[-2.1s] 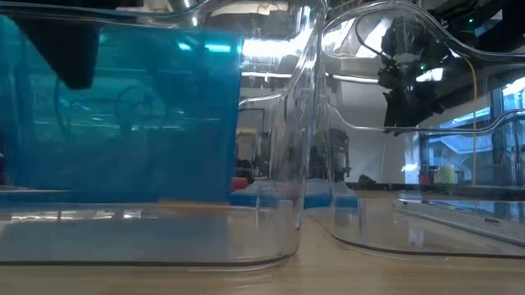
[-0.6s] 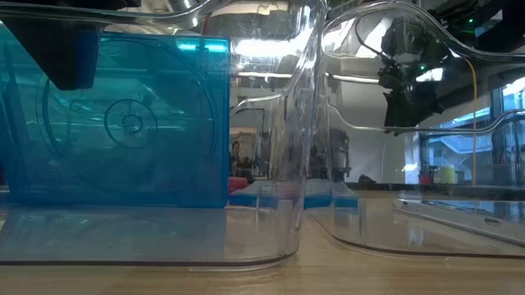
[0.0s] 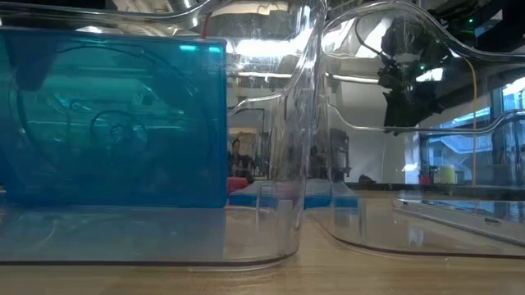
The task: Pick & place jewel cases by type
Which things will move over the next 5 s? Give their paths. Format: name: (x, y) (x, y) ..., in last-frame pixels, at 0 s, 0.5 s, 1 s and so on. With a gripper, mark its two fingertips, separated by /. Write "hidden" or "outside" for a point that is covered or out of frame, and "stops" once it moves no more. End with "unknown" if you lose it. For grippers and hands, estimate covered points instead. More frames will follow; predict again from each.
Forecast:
translucent blue disc case: (107, 120) (104, 135) (97, 203) (95, 220) stops
robot's left gripper: (26, 85)/outside outside outside (170, 27)/(164, 24) (186, 61)/(191, 64) (222, 83)/(218, 69) (222, 108)/(228, 102) (234, 114)/(246, 97) (233, 166)/(253, 149) (239, 176)/(259, 158) (239, 180)/(253, 168)
robot's right gripper: (384, 129)/(395, 132) (384, 128)/(394, 132) (384, 128)/(394, 132) (378, 125)/(389, 130) (361, 108)/(369, 118) (354, 98)/(361, 111) (351, 94)/(359, 108) (353, 119)/(359, 132) (357, 147)/(359, 156) (354, 168)/(355, 176) (355, 171)/(356, 179)

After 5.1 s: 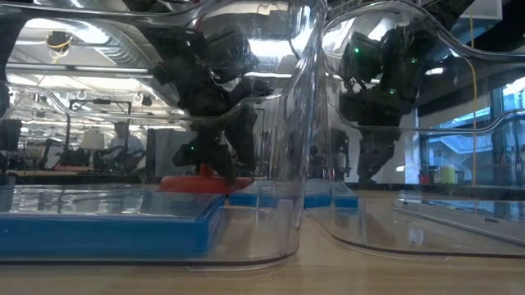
translucent blue disc case: (293, 195) (293, 195) (293, 195) (287, 194) (281, 193) (277, 190) (276, 187) (275, 180) (272, 161) (272, 121) (284, 67)
robot's left gripper: (240, 180)/(254, 168) (242, 178)/(254, 169) (244, 176)/(254, 169) (243, 177)/(252, 170) (244, 177)/(252, 171) (243, 178)/(252, 172) (243, 179)/(251, 173) (247, 164)/(255, 157) (256, 76)/(261, 67) (239, 17)/(243, 7) (220, 3)/outside
robot's right gripper: (355, 171)/(357, 179) (347, 168)/(356, 180) (333, 182)/(346, 196) (322, 180)/(334, 196) (312, 171)/(323, 189) (280, 143)/(290, 163) (291, 154)/(301, 172) (297, 158)/(299, 164) (289, 142)/(290, 149) (282, 104)/(282, 108) (299, 46)/(298, 50)

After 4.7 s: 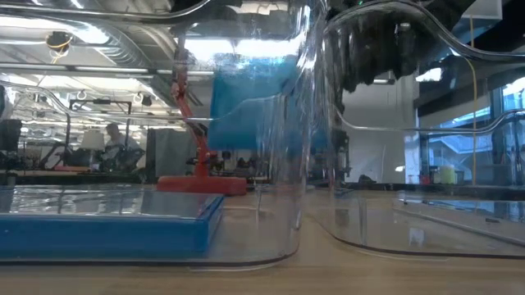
translucent blue disc case: (272, 103) (293, 43) (308, 8) hidden hidden hidden hidden hidden hidden (291, 2) (248, 3)
robot's left gripper: (236, 14)/(240, 4) (215, 4)/outside (226, 27)/(232, 18) outside outside outside outside outside outside outside outside
robot's right gripper: (282, 85)/(282, 89) (314, 33)/(313, 36) outside outside outside outside outside outside outside (364, 32)/(360, 44) (372, 99)/(376, 100)

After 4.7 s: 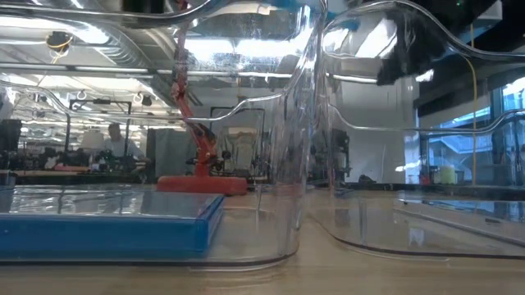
translucent blue disc case: (291, 2) (219, 5) (142, 46) (90, 106) (79, 109) (61, 126) (82, 184) (89, 197) stops
robot's left gripper: outside outside outside outside outside outside outside (5, 34)/(19, 14) (11, 74)/(30, 68) outside/(3, 121) outside
robot's right gripper: (377, 72)/(376, 79) (366, 108)/(371, 107) (351, 114)/(357, 112) (342, 105)/(347, 104) (342, 105)/(347, 104) (342, 106)/(346, 104) (342, 106)/(346, 104) (337, 101)/(342, 100) (332, 97)/(337, 96) (326, 98)/(331, 100) (327, 98)/(331, 100)

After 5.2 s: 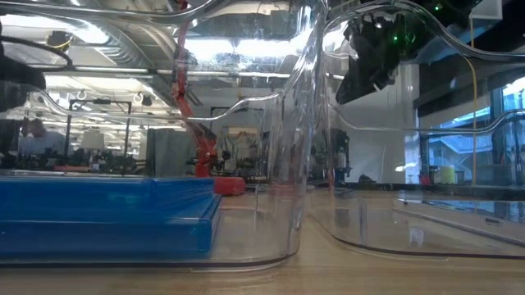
translucent blue disc case: (97, 225) (97, 225) (97, 225) (97, 225) (97, 225) (97, 225) (97, 225) (97, 225) (97, 225) (95, 230) (90, 253)
translucent blue disc case: (89, 197) (89, 197) (89, 197) (89, 197) (89, 197) (89, 197) (89, 197) (89, 197) (89, 197) (88, 200) (86, 208)
clear plastic bin: (143, 138) (143, 138) (143, 138) (143, 138) (143, 138) (143, 138) (143, 138) (143, 138) (143, 138) (141, 139) (135, 144)
red articulated stand: (198, 141) (198, 141) (203, 141) (203, 141) (206, 141) stops
robot's left gripper: outside outside (27, 188)/(45, 183) (37, 188)/(54, 183) (38, 187)/(55, 182) (41, 187)/(58, 180) (43, 188)/(59, 182) (46, 187)/(63, 180) (47, 187)/(63, 180) (29, 192)/(47, 185) (34, 189)/(53, 180)
robot's right gripper: (326, 98)/(331, 100) (321, 91)/(326, 95) (313, 98)/(318, 103) (265, 110)/(271, 118) (227, 150)/(237, 158) (204, 175)/(215, 184) (195, 173)/(208, 182) (198, 174)/(211, 181) (189, 187)/(202, 196) (177, 188)/(189, 202) (167, 183)/(178, 200)

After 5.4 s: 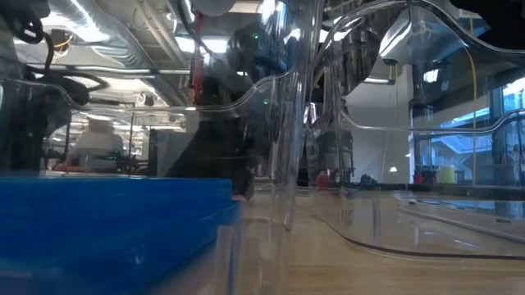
translucent blue disc case: hidden hidden (94, 170) (104, 164) (120, 153) (130, 143) (141, 129) (146, 127) (151, 124) (156, 122) (162, 121)
robot's left gripper: (15, 194)/(37, 185) (47, 185)/(65, 175) (56, 159)/(72, 146) (92, 132)/(103, 118) (115, 114)/(120, 101) (123, 108)/(124, 99) (138, 73)/(135, 62) (149, 80)/(147, 73) (161, 62)/(155, 53) (166, 63)/(160, 54) (169, 61)/(165, 51)
robot's right gripper: (170, 186)/(180, 201) (176, 191)/(185, 206) (185, 200)/(195, 213) (183, 198)/(192, 210) (179, 194)/(187, 205) (175, 191)/(183, 201) (172, 188)/(180, 198) (168, 183)/(176, 194) (168, 183)/(175, 192) (169, 185)/(177, 191) (170, 185)/(179, 190)

